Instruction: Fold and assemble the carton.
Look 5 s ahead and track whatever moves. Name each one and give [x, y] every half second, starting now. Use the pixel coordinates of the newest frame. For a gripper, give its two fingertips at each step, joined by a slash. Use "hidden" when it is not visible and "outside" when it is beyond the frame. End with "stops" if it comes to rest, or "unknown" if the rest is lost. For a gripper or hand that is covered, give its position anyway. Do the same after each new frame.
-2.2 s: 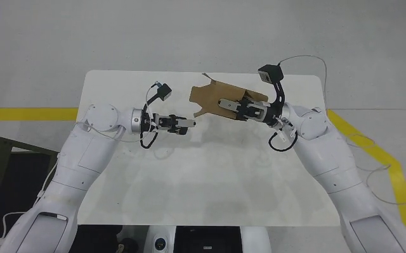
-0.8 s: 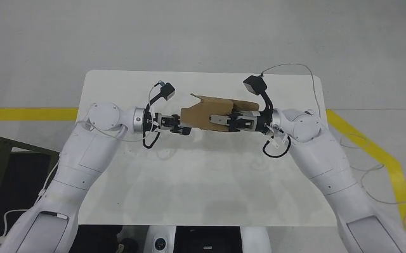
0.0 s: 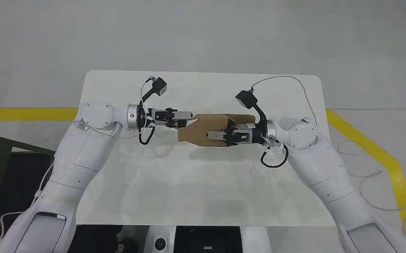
brown cardboard carton: [214, 129] [213, 125] [214, 123] [217, 120] [221, 117] [219, 117] [216, 119] [216, 119] [217, 118] [219, 118] [223, 122]
robot's left gripper: [187, 121]/[191, 115] [191, 127]/[196, 122] [190, 126]/[196, 121] [186, 116]/[189, 109] [185, 122]/[192, 113] [186, 123]/[192, 112] [189, 126]/[195, 115] [192, 128]/[198, 117] [195, 129]/[199, 118] [188, 124]/[191, 112] [183, 107]/[187, 105]
robot's right gripper: [206, 135]/[206, 135] [205, 131]/[205, 131] [204, 130]/[204, 130] [215, 120]/[215, 119] [213, 119]/[213, 119] [208, 123]/[208, 122] [203, 125]/[203, 125] [201, 126]/[201, 126] [201, 126]/[201, 126] [207, 122]/[207, 122] [209, 124]/[209, 123]

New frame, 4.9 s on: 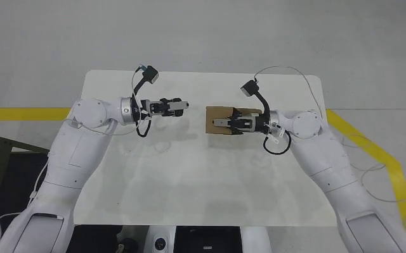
brown cardboard carton: [225, 120] [214, 129] [213, 132] [216, 133] [218, 132] [219, 132] [219, 132] [219, 132] [219, 132] [219, 132] [217, 134]
robot's left gripper: [183, 107]/[187, 105] [178, 106]/[184, 107] [175, 105]/[182, 110] [171, 103]/[183, 117] [170, 98]/[183, 122] [177, 101]/[187, 136] [183, 99]/[191, 140] [183, 95]/[192, 136] [183, 114]/[191, 152] [194, 114]/[203, 150] [199, 117]/[207, 152]
robot's right gripper: [212, 122]/[212, 122] [200, 131]/[200, 131] [197, 131]/[203, 130] [204, 136]/[212, 132] [208, 138]/[218, 131] [220, 136]/[229, 128] [227, 132]/[230, 129] [231, 125]/[231, 125] [237, 144]/[237, 144] [232, 146]/[232, 146] [226, 143]/[226, 143]

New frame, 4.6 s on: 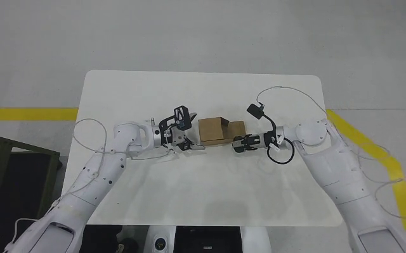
brown cardboard carton: [219, 132] [216, 134] [216, 137] [216, 138] [215, 138] [213, 140] stops
robot's right gripper: [232, 145]/[232, 145] [224, 142]/[225, 142] [216, 140]/[216, 140] [220, 140]/[220, 140] [228, 135]/[228, 135] [220, 138]/[220, 138] [216, 139]/[216, 139] [225, 144]/[225, 144] [216, 145]/[216, 145] [208, 144]/[208, 144] [213, 144]/[213, 144]

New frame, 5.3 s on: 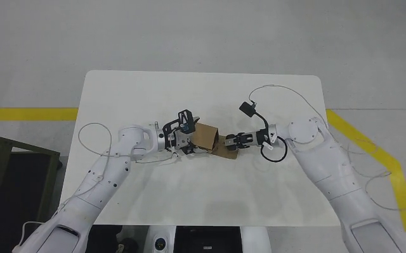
robot's right gripper: [223, 143]/[224, 143] [236, 145]/[244, 147] [227, 148]/[234, 151] [220, 141]/[228, 143] [212, 139]/[218, 141] [212, 140]/[216, 143] [214, 143]/[217, 144] [216, 144]/[220, 145] [212, 142]/[216, 143] [211, 142]/[216, 142] [220, 144]/[221, 144]

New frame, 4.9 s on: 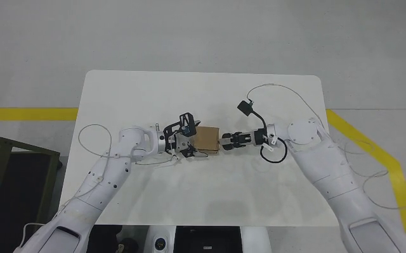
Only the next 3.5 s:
robot's left gripper: [199, 122]/[207, 158] [199, 122]/[207, 157] [195, 118]/[205, 153] [174, 93]/[192, 125] [143, 70]/[168, 97] [131, 61]/[158, 85] stops
robot's right gripper: [218, 142]/[221, 142] [216, 146]/[216, 146] [221, 142]/[221, 142] [240, 128]/[243, 123] [277, 105]/[292, 88] [296, 85]/[322, 62] stops

